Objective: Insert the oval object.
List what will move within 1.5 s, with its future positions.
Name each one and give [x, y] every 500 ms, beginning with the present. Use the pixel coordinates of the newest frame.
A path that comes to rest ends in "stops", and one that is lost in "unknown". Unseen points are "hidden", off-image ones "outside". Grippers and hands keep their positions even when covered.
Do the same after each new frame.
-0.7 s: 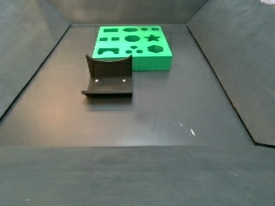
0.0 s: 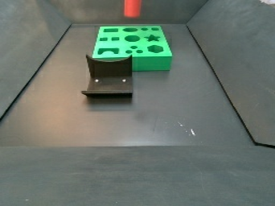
red oval peg: [132, 8] [131, 15] stops

